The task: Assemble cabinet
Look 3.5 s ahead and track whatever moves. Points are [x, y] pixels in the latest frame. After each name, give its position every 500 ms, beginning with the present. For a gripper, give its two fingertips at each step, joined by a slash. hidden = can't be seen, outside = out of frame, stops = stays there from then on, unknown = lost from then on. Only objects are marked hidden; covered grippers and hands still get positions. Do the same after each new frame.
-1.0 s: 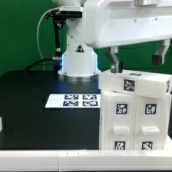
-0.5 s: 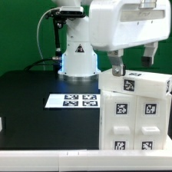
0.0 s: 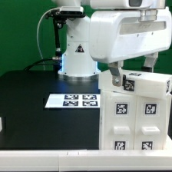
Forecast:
gripper: [121, 85]/[145, 77] [121, 83]/[145, 79] [121, 80]/[152, 82] [123, 79]/[150, 82] [133, 78]/[143, 84] [137, 78]/[137, 84] [138, 74]/[140, 84] [144, 58]/[149, 66]

